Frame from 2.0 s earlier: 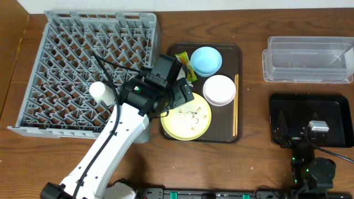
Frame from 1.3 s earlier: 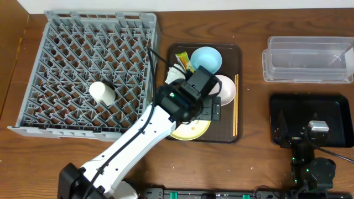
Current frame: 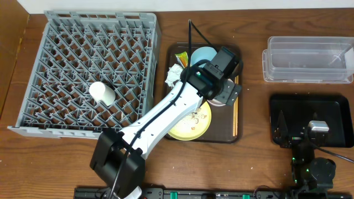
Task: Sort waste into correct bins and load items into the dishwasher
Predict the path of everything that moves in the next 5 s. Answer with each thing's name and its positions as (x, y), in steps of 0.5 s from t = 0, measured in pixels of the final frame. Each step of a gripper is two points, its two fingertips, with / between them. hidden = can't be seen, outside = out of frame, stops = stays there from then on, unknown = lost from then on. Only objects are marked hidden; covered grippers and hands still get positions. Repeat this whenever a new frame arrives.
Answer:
pink bowl: (219, 90) hidden (219, 90) (219, 90) (219, 90) (219, 90) (220, 92) (222, 95) stops
left gripper: (217, 86)/(232, 98) (221, 88)/(235, 100) (223, 90)/(236, 102) (224, 92)/(236, 104) (224, 93)/(236, 105) (224, 94)/(235, 106) (227, 95)/(236, 103) (218, 88)/(231, 98) (209, 86)/(224, 96) (220, 95)/(232, 107) (224, 96)/(237, 107)

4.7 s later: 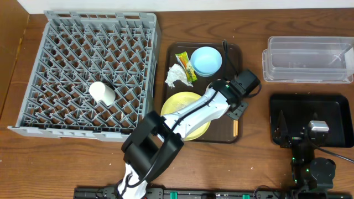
pink bowl: (222, 95) (223, 97) (223, 98) (223, 98) hidden (222, 90) (226, 81) (232, 78) hidden (227, 81) (227, 81)
left gripper: (224, 99)/(236, 111) (225, 94)/(237, 105) (221, 93)/(234, 104) (220, 99)/(231, 110) (227, 99)/(235, 107) (227, 86)/(229, 91) (225, 69)/(223, 74) (224, 68)/(226, 75) (231, 85)/(244, 96) (235, 83)/(247, 95) (230, 81)/(242, 93)

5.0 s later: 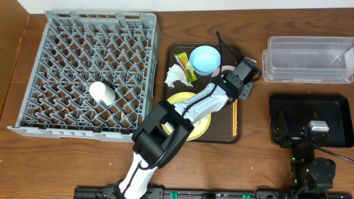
pink bowl: (227, 81) (228, 81) (229, 79) (227, 71) (235, 74) stops
left gripper: (230, 81)/(242, 93) (233, 81)/(240, 88) (234, 77)/(236, 81) (232, 62)/(229, 66) (234, 63)/(231, 67) (235, 68)/(231, 71) (237, 69)/(230, 75) (238, 66)/(225, 75) (212, 64)/(208, 73) (151, 74)/(164, 81) (130, 78)/(145, 83)
right gripper: (282, 110)/(315, 113) (282, 110)/(315, 113) (282, 110)/(315, 113) (282, 110)/(315, 113) (282, 110)/(315, 113) (282, 110)/(315, 113) (282, 110)/(315, 113) (282, 110)/(315, 113) (282, 110)/(315, 113) (282, 110)/(315, 113) (282, 102)/(316, 103)

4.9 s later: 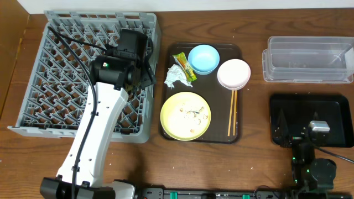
light blue bowl: (204, 60) (204, 60) (204, 60) (204, 60) (204, 60) (204, 60) (204, 60) hidden (96, 73) (111, 68) (123, 72)
left gripper: (132, 78)/(150, 83) (125, 76)/(131, 85) (120, 75)/(114, 87) (118, 81)/(111, 93) (116, 86)/(108, 99) (116, 88)/(107, 102) (116, 88)/(107, 102) (102, 93)/(94, 109) (67, 106)/(60, 127) (60, 108)/(53, 130) (60, 108)/(53, 130)
right gripper: (282, 109)/(316, 112) (283, 82)/(318, 78) (276, 62)/(310, 52) (238, 67)/(263, 56) (200, 72)/(216, 61) (186, 72)/(195, 63) (188, 68)/(193, 64) (159, 50)/(163, 47) (107, 66)/(110, 63) (113, 63)/(115, 60) (136, 57)/(137, 49)

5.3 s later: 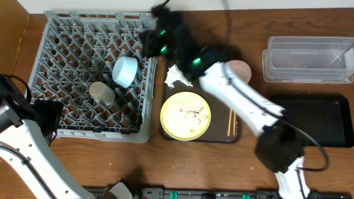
pink bowl: (235, 75) (235, 75) (235, 75) (234, 76) (209, 61) (178, 41) (149, 28) (126, 39) (132, 42) (138, 45) (141, 46)
left gripper: (60, 108)/(53, 130) (60, 108)/(53, 130) (60, 108)/(53, 130) (60, 108)/(53, 130) (60, 109)/(53, 131) (61, 109)/(54, 131) (61, 109)/(54, 132) (61, 109)/(54, 132) (68, 107)/(58, 136) (74, 105)/(62, 140) (101, 102)/(93, 134)
right gripper: (142, 51)/(142, 36) (126, 79)/(130, 65) (144, 71)/(151, 59) (202, 72)/(215, 64) (195, 61)/(207, 54) (171, 44)/(178, 39) (146, 32)/(150, 28) (120, 36)/(123, 33) (149, 39)/(158, 34) (179, 42)/(193, 35) (220, 43)/(236, 33)

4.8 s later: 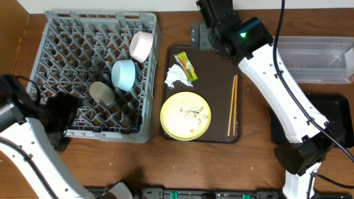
crumpled white napkin: (178, 76) hidden hidden (178, 76) (178, 76) (178, 77) (179, 56) (249, 57) (301, 59) (309, 61) (310, 61)
left gripper: (79, 104)/(64, 143) (134, 100)/(136, 120) (170, 94)/(180, 100) (133, 85)/(121, 97) (117, 87)/(105, 100) stops
right gripper: (196, 44)/(213, 35) (256, 42)/(271, 29) (285, 44)/(296, 27) (203, 63)/(208, 48) (172, 85)/(183, 75) (173, 80)/(179, 75) (177, 67)/(181, 63) (246, 53)/(251, 51) (279, 44)/(284, 37) (234, 48)/(242, 34) (179, 76)/(193, 64)

